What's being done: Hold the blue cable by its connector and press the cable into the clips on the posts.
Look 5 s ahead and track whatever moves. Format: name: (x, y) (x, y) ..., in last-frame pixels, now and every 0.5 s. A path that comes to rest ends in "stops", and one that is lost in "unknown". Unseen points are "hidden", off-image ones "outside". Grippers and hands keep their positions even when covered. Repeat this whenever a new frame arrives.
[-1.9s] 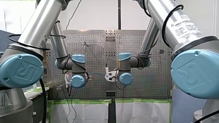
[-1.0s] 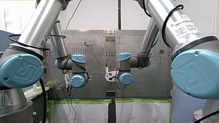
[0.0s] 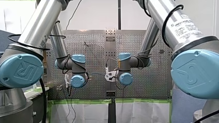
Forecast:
blue cable with connector: (78, 91) (78, 91) (78, 91) (78, 92) (79, 93) (79, 95) (79, 96) (78, 94) (76, 91) (75, 88) (74, 86)
robot's left gripper: (86, 75) (86, 75) (86, 75) (86, 75) (83, 84) (83, 84) (83, 84) (82, 82) (78, 76) (76, 67) (76, 56)
robot's right gripper: (117, 73) (117, 73) (117, 73) (117, 73) (117, 73) (118, 75) (120, 83) (118, 79) (113, 65) (111, 60) (109, 57)

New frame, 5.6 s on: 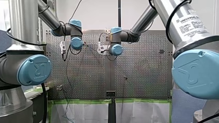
robot's left gripper: (78, 47) (76, 48) (73, 45) (77, 43) (76, 42) (77, 44) (78, 44) (78, 43) (79, 45) (78, 45) (77, 45)
robot's right gripper: (107, 50) (106, 50) (105, 49) (104, 46) (104, 47) (105, 46) (105, 47) (105, 46) (106, 45) (111, 47) (114, 47)

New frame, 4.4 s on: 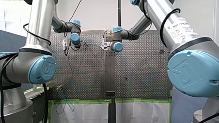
robot's left gripper: (78, 45) (77, 45) (76, 46) (77, 44) (79, 47) (80, 42) (83, 41) (83, 42) (83, 42) (84, 41) (88, 41)

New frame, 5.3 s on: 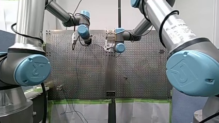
blue cable with connector: (78, 81) (78, 81) (78, 81) (78, 81) (79, 81) (79, 81) (79, 80) (80, 79) (81, 77) (84, 76) (86, 75)
robot's left gripper: (90, 42) (90, 44) (90, 43) (91, 43) (92, 42) (91, 42) (96, 50) (99, 54) (104, 62) (109, 69) (111, 76)
robot's right gripper: (113, 48) (112, 49) (112, 49) (112, 49) (111, 50) (112, 50) (115, 55) (122, 63) (127, 71) (132, 75) (135, 76)

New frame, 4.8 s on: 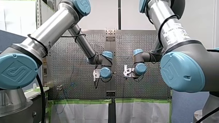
blue cable with connector: (85, 76) (87, 75) (89, 75) (90, 75) (91, 75) (91, 75) (92, 74) stops
robot's left gripper: (110, 74) (112, 77) (116, 79) (117, 80) (118, 79) (121, 81) (122, 79) (122, 78) (121, 79) (121, 80) (120, 76)
robot's right gripper: (134, 76) (136, 77) (139, 82) (140, 80) (141, 81) (142, 82) (143, 81) (143, 80) (143, 79) (144, 78) (145, 77)

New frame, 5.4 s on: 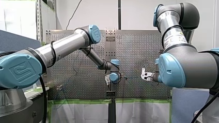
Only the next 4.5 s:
robot's left gripper: (120, 76) (118, 78) (120, 79) (122, 78) (125, 78) (126, 78) (127, 76) (123, 68) (117, 61) (113, 58)

